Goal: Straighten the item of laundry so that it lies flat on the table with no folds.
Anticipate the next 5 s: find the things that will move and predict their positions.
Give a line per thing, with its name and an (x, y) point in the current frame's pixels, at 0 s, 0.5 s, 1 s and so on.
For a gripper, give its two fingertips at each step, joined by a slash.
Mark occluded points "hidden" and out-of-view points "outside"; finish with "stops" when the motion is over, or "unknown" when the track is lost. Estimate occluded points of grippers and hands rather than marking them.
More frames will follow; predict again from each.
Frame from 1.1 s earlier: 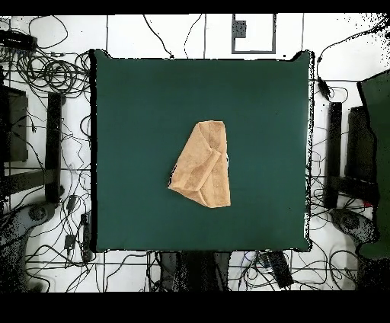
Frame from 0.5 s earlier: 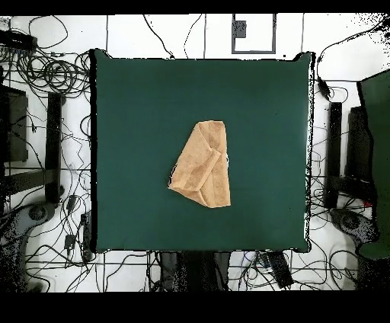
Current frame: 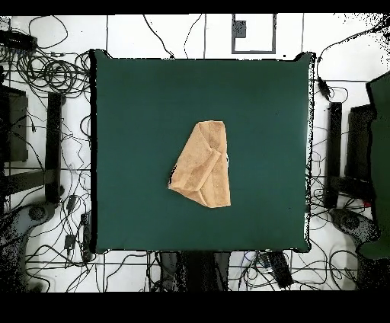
gripper: outside (261, 319)/(271, 321) (256, 306)/(266, 308) (264, 288)/(273, 292) (267, 273)/(276, 277) (270, 262)/(280, 265) (270, 257)/(280, 261) (269, 257)/(280, 260) (269, 260)/(280, 263) (270, 262)/(280, 265) (269, 264)/(280, 266)

